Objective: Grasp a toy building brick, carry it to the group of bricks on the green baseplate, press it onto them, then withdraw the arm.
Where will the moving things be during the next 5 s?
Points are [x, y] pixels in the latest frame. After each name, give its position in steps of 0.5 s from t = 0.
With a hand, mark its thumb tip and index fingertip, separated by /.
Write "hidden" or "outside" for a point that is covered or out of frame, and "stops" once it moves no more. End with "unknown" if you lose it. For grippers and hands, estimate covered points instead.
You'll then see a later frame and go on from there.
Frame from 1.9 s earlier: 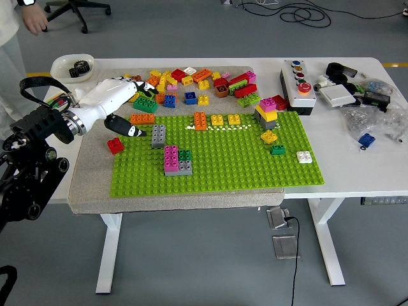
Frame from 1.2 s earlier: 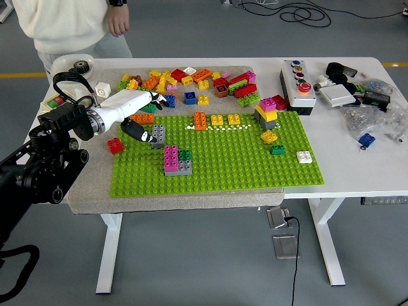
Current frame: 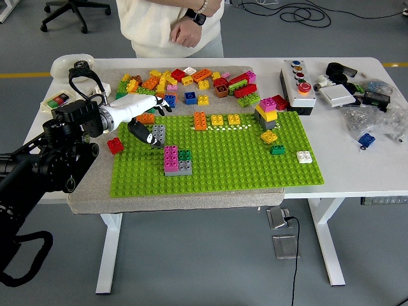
white and black robot hand: [161, 145]/[171, 112] [163, 145]/[173, 112] [160, 148]/[170, 116] [155, 149]/[165, 118] [156, 150]/[167, 119] [154, 152]/[166, 121] [156, 152]/[168, 122] [158, 152]/[170, 122] [159, 152]/[170, 123] [162, 149]/[166, 127] [164, 145]/[166, 126]
human hand with black watch on the left: [172, 40]/[177, 44] [182, 34]/[186, 39] [176, 35]/[180, 41] [176, 39]/[180, 46] [176, 40]/[180, 47] stops
human hand with bead bracelet on the right: [219, 0]/[222, 3] [240, 0]/[246, 1] [228, 0]/[233, 6] [228, 0]/[234, 1] stops

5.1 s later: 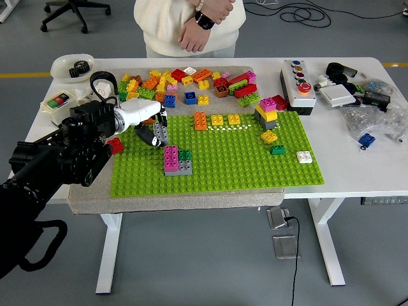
gray 2x4 toy brick: [161, 133] [166, 128] [168, 118] [163, 123] [162, 125] [162, 132] [164, 139] [168, 144] [171, 149] [171, 152] [170, 153]
white and black robot hand: [164, 145]/[166, 126] [168, 138]/[170, 119] [170, 129]/[173, 110] [165, 133]/[168, 115] [164, 136]/[167, 117] [164, 144]/[168, 123] [166, 150]/[170, 130] [170, 156]/[173, 135] [174, 162]/[177, 140] [174, 164]/[177, 143] [174, 165]/[176, 144]

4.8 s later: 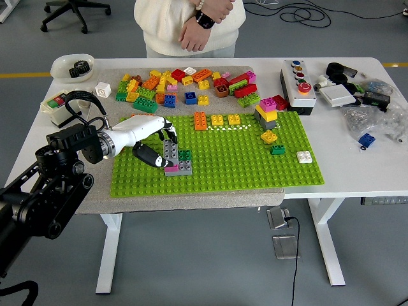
human hand with black watch on the left: [179, 41]/[182, 48] [179, 41]/[182, 48] [201, 39]/[203, 47] [210, 38]/[212, 46] [217, 38]/[219, 46] stops
human hand with bead bracelet on the right: [229, 0]/[235, 1] [229, 0]/[235, 1] [258, 1]/[259, 8] [268, 1]/[269, 9] [276, 1]/[277, 10] stops

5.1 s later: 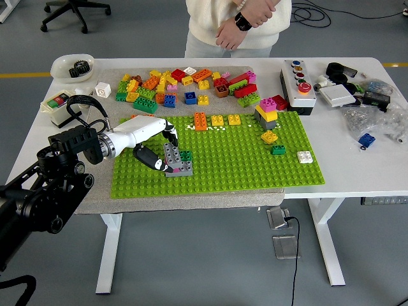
white and black robot hand: [173, 170]/[177, 146] [172, 169]/[176, 145] [171, 167]/[177, 143] [171, 166]/[179, 138] [167, 164]/[177, 135] [173, 151]/[185, 116] [186, 154]/[193, 120] [192, 166]/[196, 133] [191, 169]/[194, 136] [187, 170]/[190, 137] [184, 170]/[188, 137]
human hand with black watch on the left: [215, 37]/[217, 45] [216, 36]/[217, 45] [216, 36]/[217, 45] [216, 36]/[217, 45] [215, 36]/[216, 45] [201, 44]/[204, 50] [171, 51]/[176, 55] [152, 52]/[157, 56] [142, 52]/[146, 56] [149, 44]/[152, 49] [172, 38]/[174, 44]
human hand with bead bracelet on the right: [275, 1]/[275, 10] [275, 1]/[275, 10] [275, 1]/[275, 10] [275, 1]/[275, 10] [273, 1]/[274, 10] [249, 5]/[252, 13] [202, 18]/[204, 24] [175, 25]/[175, 31] [167, 17]/[169, 23] [186, 5]/[189, 9] [221, 0]/[226, 2]

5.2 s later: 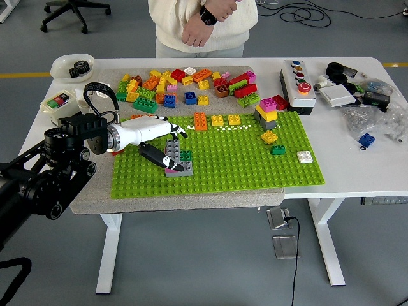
white and black robot hand: [184, 170]/[187, 137] [182, 169]/[184, 137] [180, 170]/[183, 138] [181, 168]/[184, 136] [187, 166]/[191, 133] [195, 173]/[201, 137] [193, 183]/[200, 147] [192, 187]/[200, 151] [187, 187]/[196, 151] [185, 189]/[194, 153] [191, 184]/[200, 148]
human hand with black watch on the left: [182, 38]/[184, 44] [187, 38]/[189, 45] [186, 39]/[189, 47] [185, 40]/[188, 48] [185, 40]/[187, 48] [185, 40]/[187, 48] [185, 40]/[187, 48] [184, 40]/[187, 48] [179, 41]/[182, 49] [164, 43]/[168, 52] [152, 43]/[157, 52]
human hand with bead bracelet on the right: [235, 0]/[240, 1] [242, 0]/[246, 1] [241, 0]/[245, 1] [239, 0]/[244, 1] [238, 0]/[243, 1] [238, 0]/[243, 1] [238, 0]/[243, 1] [238, 0]/[243, 1] [230, 0]/[235, 2] [209, 0]/[213, 5] [194, 0]/[198, 4]

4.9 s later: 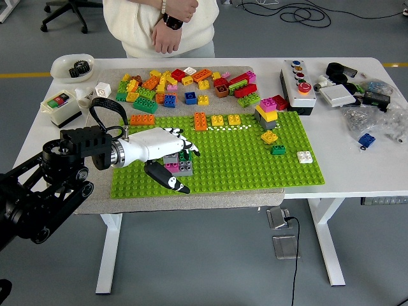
white and black robot hand: [189, 192]/[200, 156] [198, 153]/[204, 115] [185, 153]/[187, 118] [180, 155]/[181, 122] [178, 159]/[178, 127] [177, 161]/[178, 129] [179, 161]/[180, 130] [180, 162]/[180, 130] [179, 162]/[180, 132] [178, 163]/[179, 133] [181, 159]/[181, 129]
human hand with black watch on the left: [152, 43]/[157, 52] [153, 43]/[157, 51] [156, 43]/[161, 52] [158, 44]/[160, 52] [168, 46]/[168, 55] [177, 52]/[178, 61] stops
human hand with bead bracelet on the right: [194, 0]/[198, 4] [194, 0]/[198, 4] [198, 0]/[202, 3] [209, 3]/[213, 10] [224, 16]/[229, 25] [234, 26]/[239, 36] stops

